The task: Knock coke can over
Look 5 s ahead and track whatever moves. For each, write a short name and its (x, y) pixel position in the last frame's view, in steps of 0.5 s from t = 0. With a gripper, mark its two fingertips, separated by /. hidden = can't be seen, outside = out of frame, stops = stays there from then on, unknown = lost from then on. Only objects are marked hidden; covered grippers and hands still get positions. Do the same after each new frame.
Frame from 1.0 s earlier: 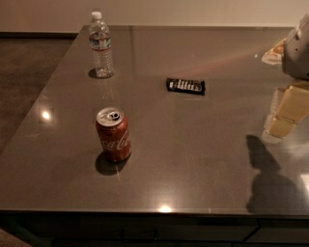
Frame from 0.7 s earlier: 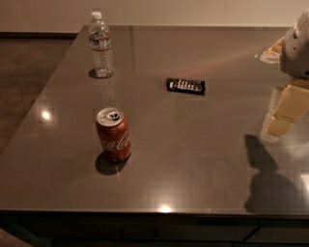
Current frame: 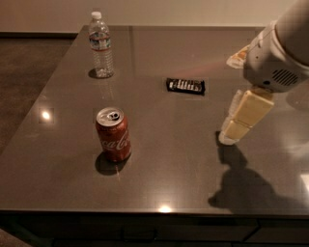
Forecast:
red coke can: (114, 135) (114, 135) (114, 135) (114, 135) (114, 135) (114, 135) (114, 135) (113, 134) (118, 123) (131, 115) (143, 106)
robot gripper: (225, 141)/(229, 63) (196, 148)/(205, 72) (167, 154)/(181, 82) (141, 160)/(160, 90) (120, 162)/(144, 94) (105, 164)/(130, 97) (91, 163)/(113, 105) (94, 148)/(111, 109) (102, 132)/(116, 99) (117, 126)/(128, 95) (131, 119)/(140, 91)

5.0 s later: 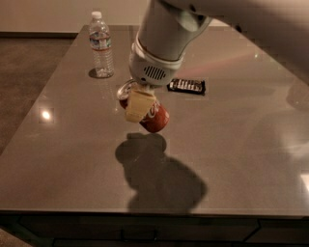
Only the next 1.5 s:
red coke can: (143, 106) (146, 111) (148, 116) (147, 118)
robot gripper: (131, 119)/(140, 91) (136, 126)/(141, 98) (140, 132)/(142, 103) (141, 135)/(143, 106)

